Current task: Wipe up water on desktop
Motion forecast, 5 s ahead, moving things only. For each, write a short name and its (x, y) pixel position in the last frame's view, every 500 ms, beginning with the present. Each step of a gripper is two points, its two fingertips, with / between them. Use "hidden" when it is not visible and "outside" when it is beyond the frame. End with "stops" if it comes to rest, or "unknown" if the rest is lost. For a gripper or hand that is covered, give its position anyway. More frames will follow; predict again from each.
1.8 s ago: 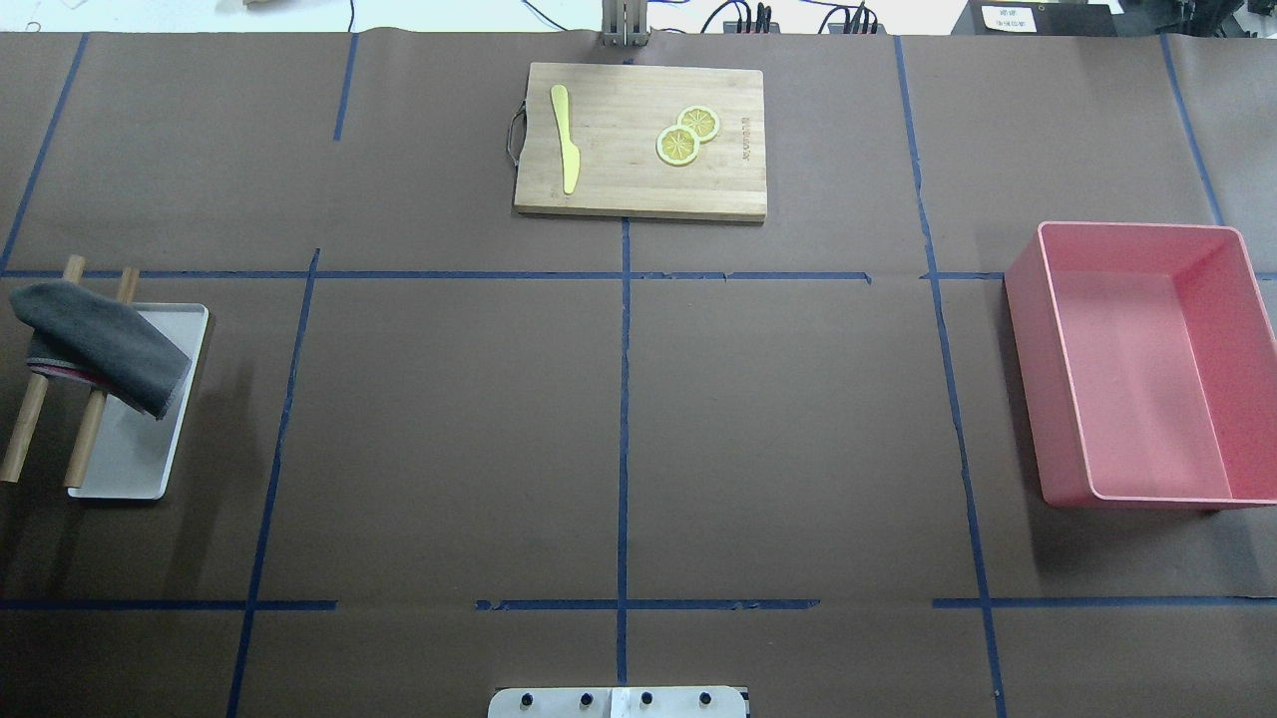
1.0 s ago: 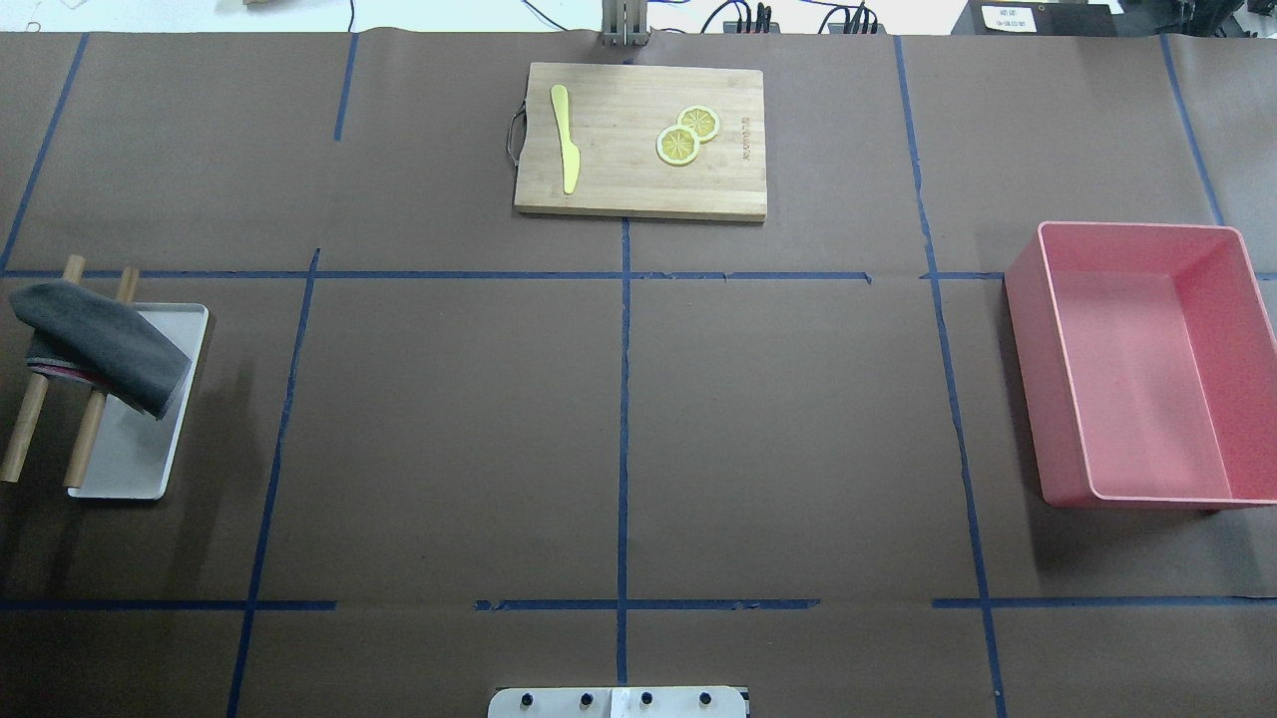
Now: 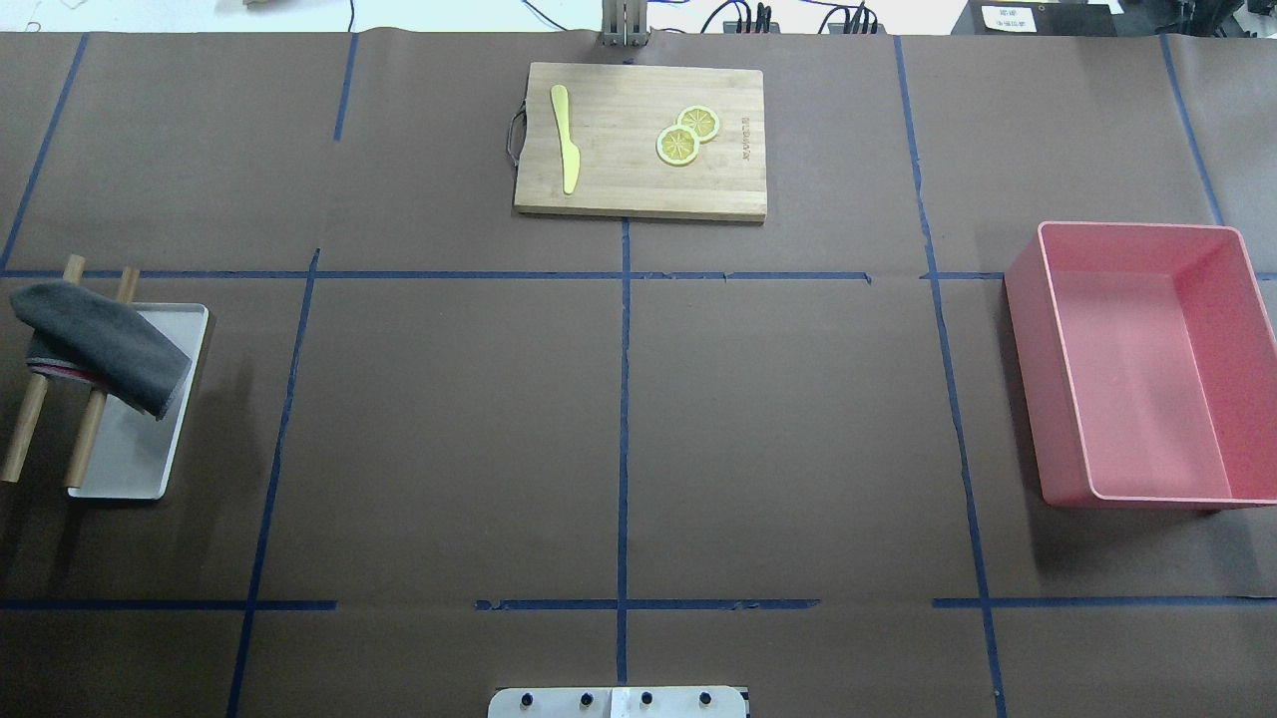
gray and pink cloth: (102, 347) (102, 347) (102, 347) (102, 347) (100, 344) (117, 324) (149, 287) (210, 262) (338, 264) (463, 268) (520, 302)
robot's left gripper: outside outside/(18, 266) (4, 307)/(75, 300) (29, 315)/(75, 310) (54, 313)/(60, 312) (55, 302)/(59, 301) (84, 266)/(89, 264) (160, 205)/(164, 201) (305, 184)/(308, 179) (417, 223)/(421, 217) (473, 257)/(477, 251)
robot's right gripper: outside outside outside outside outside outside outside (1167, 296)/(1208, 245) (947, 297)/(973, 236) (744, 325)/(773, 256) (639, 345)/(673, 269)

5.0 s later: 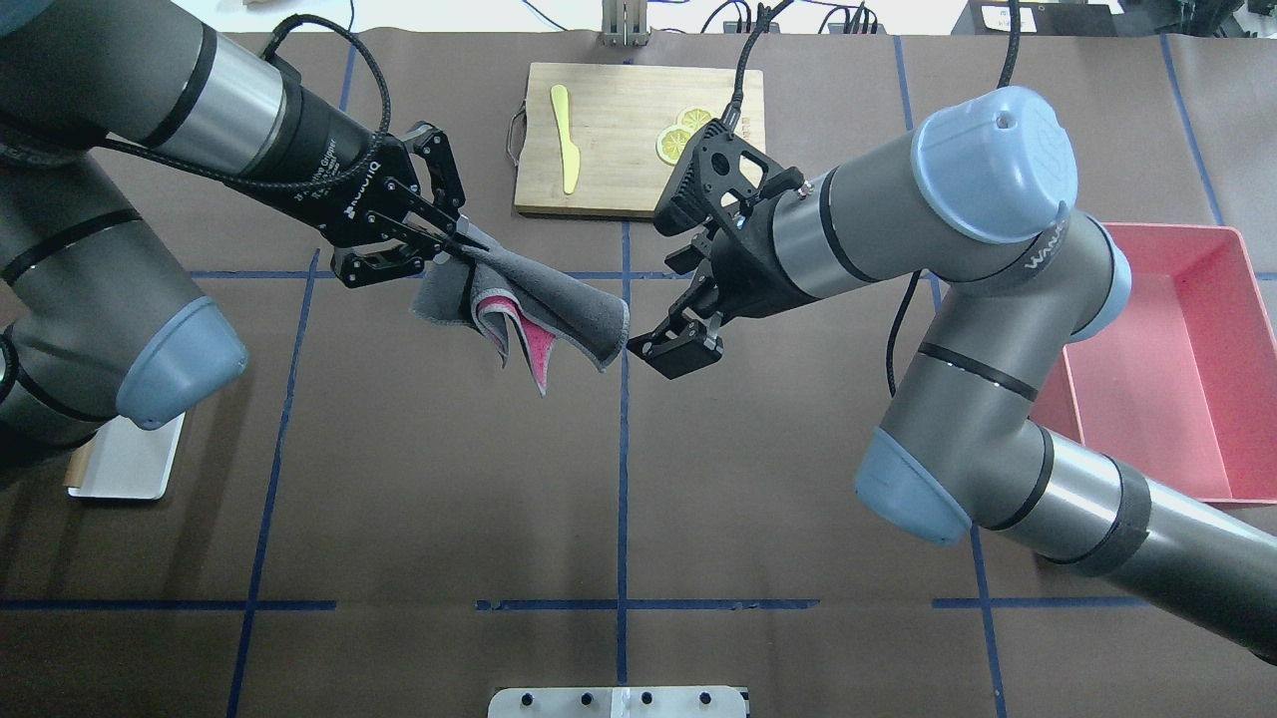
gray and pink cloth: (523, 303) (550, 313) (556, 311) (549, 307) (650, 359) (695, 342) (748, 339) (791, 338) (806, 342) (826, 355) (817, 380)
robot's left gripper: (476, 258)/(480, 253) (512, 270)/(515, 264) (520, 269)/(524, 263) (516, 271)/(524, 257) (459, 294)/(517, 212) (349, 297)/(418, 246) (142, 277)/(214, 270) outside outside outside outside
robot's right gripper: (636, 347)/(670, 270) (606, 367)/(641, 287) (600, 370)/(628, 307) (606, 341)/(607, 338) (617, 338)/(618, 336) (680, 328)/(682, 327) (757, 311)/(759, 310) (801, 320)/(803, 319) (811, 325)/(814, 325) (878, 384)/(880, 383) (832, 419)/(835, 419)

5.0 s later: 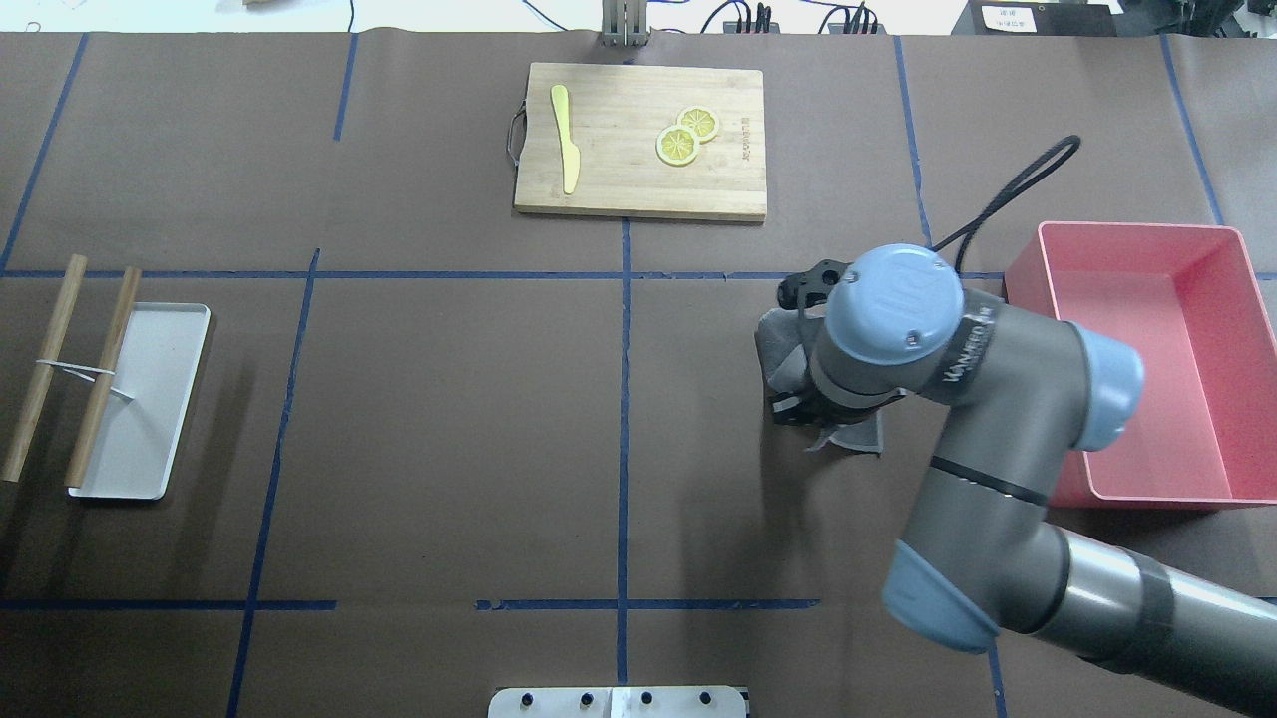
gray and pink cloth: (816, 381) (675, 436) (628, 456) (712, 432) (807, 448) (853, 453) (693, 436) (600, 428) (629, 418) (763, 419) (872, 419)
robot's right gripper: (823, 420)/(825, 419) (648, 444)/(650, 444) (606, 464)/(608, 464) (762, 477)/(765, 477) (925, 478)/(927, 478) (910, 459)/(912, 459) (704, 434)/(706, 434) (575, 431)/(577, 432) (678, 440)/(680, 440) (853, 437)/(855, 436) (969, 422)/(972, 421)

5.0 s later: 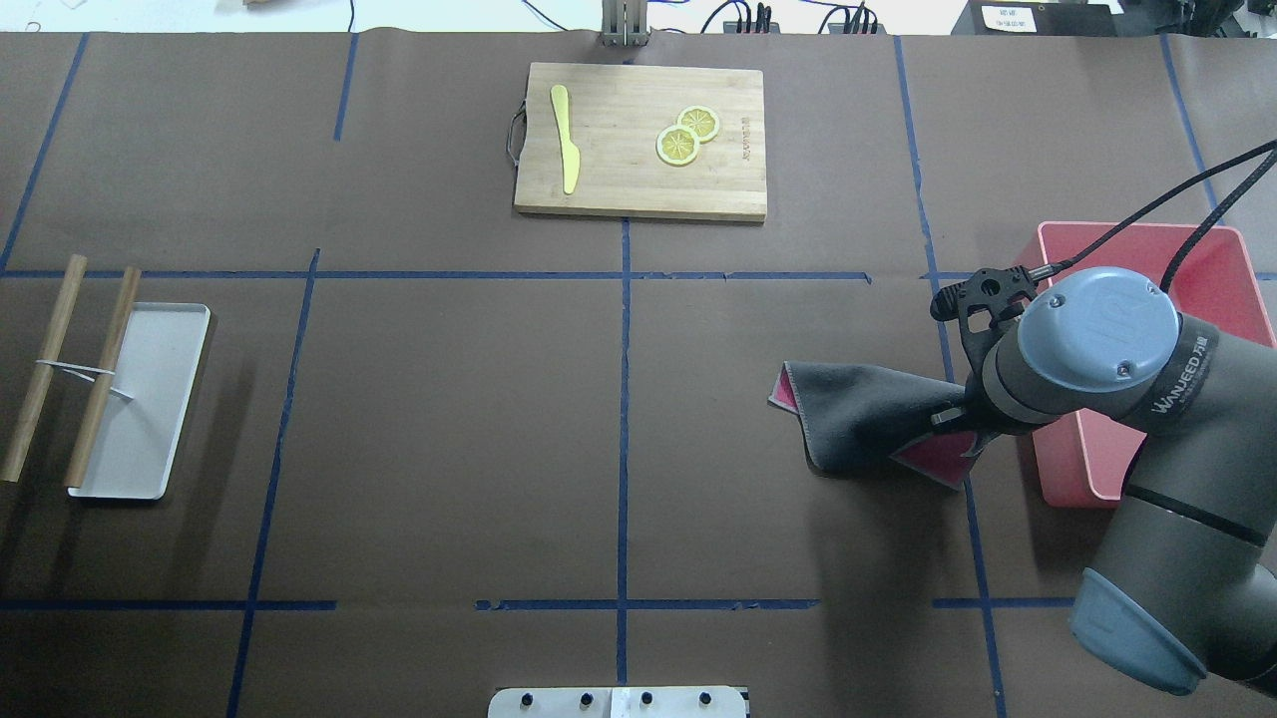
gray and pink cloth: (878, 419) (955, 362) (1031, 314) (1147, 337) (1225, 348) (1225, 334) (1189, 338) (1159, 369) stops
robot's right gripper: (971, 421)/(973, 420) (1002, 367)/(1004, 366) (1103, 300)/(1106, 300) outside outside outside outside outside outside outside outside

